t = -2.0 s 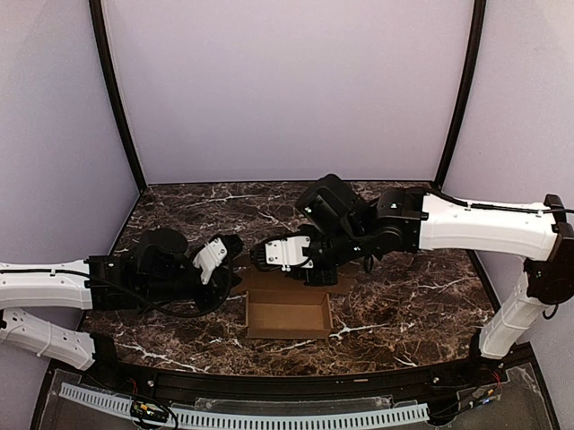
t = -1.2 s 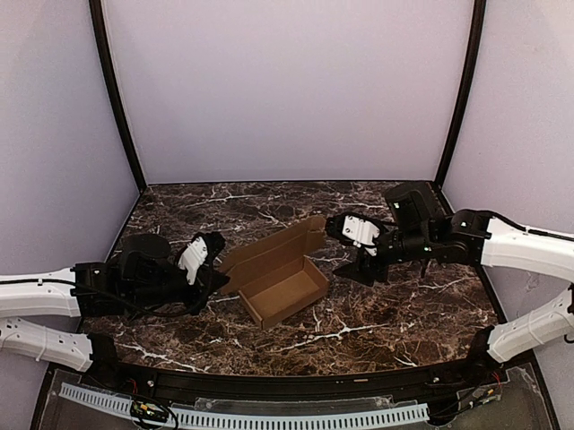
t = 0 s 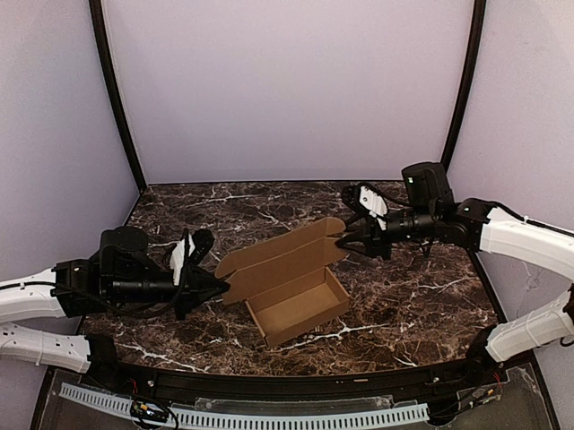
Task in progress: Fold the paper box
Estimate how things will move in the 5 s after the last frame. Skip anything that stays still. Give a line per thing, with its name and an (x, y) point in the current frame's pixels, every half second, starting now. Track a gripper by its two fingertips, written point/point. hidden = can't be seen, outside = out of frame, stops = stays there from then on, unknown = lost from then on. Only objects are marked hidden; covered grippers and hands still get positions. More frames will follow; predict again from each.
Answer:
brown cardboard box: (288, 285) (285, 276) (281, 266) (277, 257) (275, 253) (273, 248) (274, 258) (277, 272) (279, 275) (280, 281) (284, 288)
robot's left gripper: (228, 286)/(229, 287) (228, 285)/(228, 286) (233, 273)/(233, 273) (230, 252)/(231, 252) (227, 247)/(228, 247) (228, 243)/(228, 243) (229, 249)/(229, 249) (235, 265)/(236, 265) (240, 268)/(240, 268) (242, 272)/(242, 271) (248, 277)/(248, 277)
robot's right gripper: (337, 244)/(340, 230) (338, 242)/(338, 242) (324, 247)/(324, 247) (317, 237)/(317, 237) (312, 234)/(312, 234) (313, 229)/(313, 229) (312, 239)/(312, 239) (316, 261)/(316, 261) (318, 265)/(318, 265) (317, 273)/(317, 273) (323, 282)/(323, 282)

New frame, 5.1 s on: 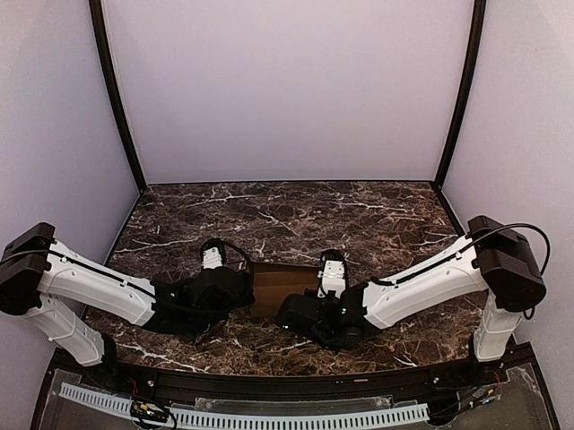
brown cardboard box: (285, 290) (288, 292) (290, 292) (290, 291) (291, 291) (292, 293) (294, 295) (295, 298) stops
robot's left gripper: (249, 279)/(249, 279) (252, 280)/(253, 280) (255, 281)/(256, 280) (255, 281)/(256, 280) (258, 281)/(259, 281) (266, 288)/(266, 288) (259, 295)/(260, 294) (258, 297)/(259, 297) stops
robot's right gripper: (324, 284)/(324, 284) (326, 286)/(326, 286) (328, 285)/(328, 285) (327, 283)/(327, 283) (326, 283)/(326, 283) (327, 283)/(327, 283) (321, 287)/(331, 287) (315, 298)/(343, 295) (332, 319)/(362, 306) (330, 270)/(339, 265) (301, 266)/(301, 266)

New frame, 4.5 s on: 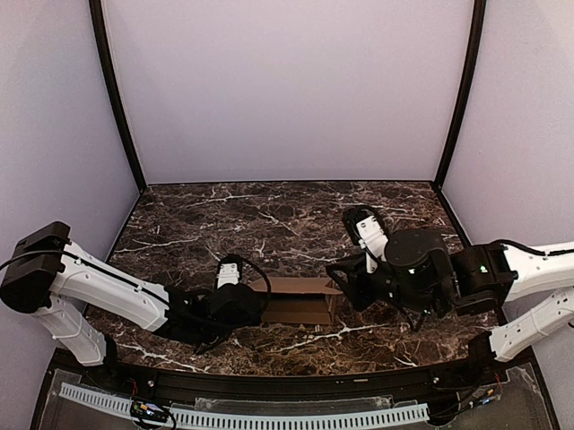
brown cardboard box: (297, 300) (295, 301) (296, 303) (293, 305) (296, 312) (301, 318) (303, 321) (304, 323) (304, 325) (300, 328) (295, 329)
robot's left gripper: (254, 297)/(254, 297) (254, 296)/(255, 296) (246, 303)/(259, 304) (234, 307)/(253, 310) (229, 284)/(250, 291) (241, 268)/(262, 278) (270, 273)/(287, 283) (275, 285)/(291, 295) (270, 296)/(287, 305) (259, 301)/(280, 308) (244, 320)/(266, 323)
robot's right gripper: (328, 268)/(336, 263) (299, 269)/(299, 269) (286, 291)/(286, 291) (287, 304)/(287, 304) (285, 310)/(285, 310) (305, 323)/(305, 323) (326, 306)/(326, 306) (339, 324)/(341, 321) (336, 327)/(349, 315) (330, 327)/(346, 318) (320, 330)/(337, 324)

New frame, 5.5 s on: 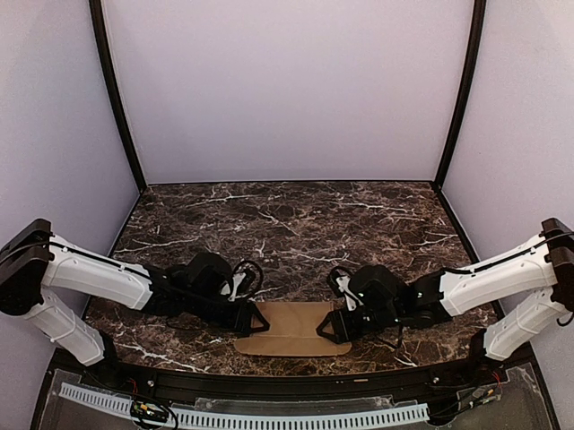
brown cardboard box: (294, 329) (298, 328) (300, 327) (301, 319) (299, 318) (291, 330) (283, 344) (278, 351) (279, 348) (280, 333) (276, 309)
robot's left gripper: (254, 328)/(268, 328) (256, 328)/(265, 327) (262, 325)/(263, 325) (261, 322)/(262, 322) (261, 324)/(262, 323) (246, 338)/(246, 338) (236, 349)/(236, 348) (233, 352)/(233, 351) (232, 352)/(235, 349) (221, 279)/(231, 269) (216, 238)/(234, 238)
robot's right gripper: (318, 332)/(333, 327) (324, 329)/(333, 327) (328, 320)/(345, 311) (339, 308)/(353, 284) (352, 330)/(346, 279) (356, 348)/(339, 299) (337, 355)/(314, 317) (323, 365)/(302, 335) (318, 360)/(306, 342) (322, 348)/(317, 325) (312, 326)/(315, 303)

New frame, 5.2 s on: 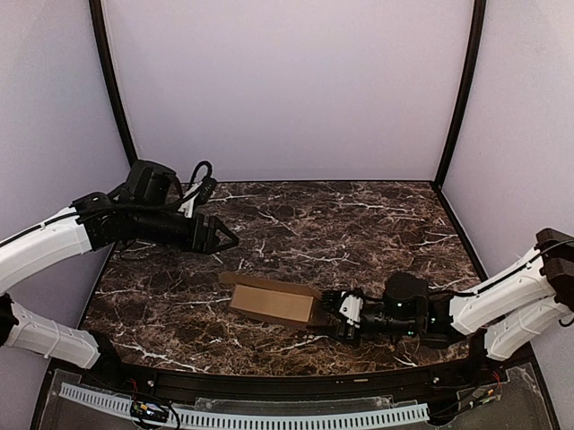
robot's left gripper: (220, 242)/(238, 242) (231, 245)/(248, 249) (232, 246)/(248, 251) (231, 253)/(247, 258) (230, 252)/(246, 258) (228, 238)/(244, 247) (221, 263)/(232, 264) (221, 279)/(228, 278) (226, 284)/(229, 282) (218, 280)/(230, 279) (210, 270)/(223, 278)
robot's right gripper: (308, 326)/(312, 305) (304, 324)/(308, 305) (306, 331)/(310, 306) (306, 338)/(311, 305) (307, 330)/(309, 312) (308, 330)/(308, 308) stops

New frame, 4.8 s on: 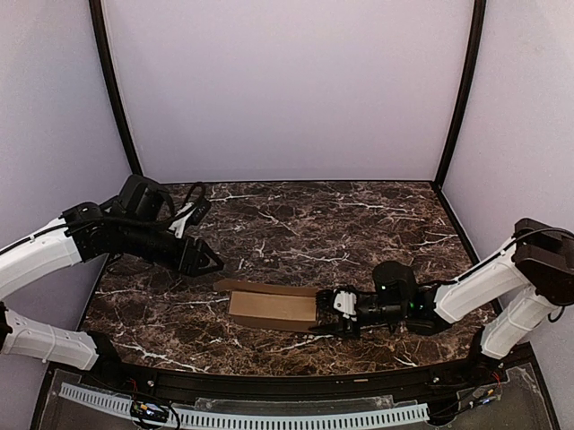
brown cardboard box: (274, 305) (274, 311) (274, 311) (273, 308) (269, 303) (265, 302) (262, 304) (258, 305) stops
robot's left gripper: (209, 263)/(223, 267) (210, 276)/(222, 289) (215, 283)/(222, 293) (219, 291)/(220, 292) (220, 283)/(220, 284) stops
robot's right gripper: (310, 328)/(311, 307) (315, 332)/(313, 310) (317, 335)/(315, 313) (315, 331)/(312, 309) (307, 328)/(307, 307) (299, 328)/(303, 308) (293, 328)/(299, 309) (291, 329)/(297, 311) stops

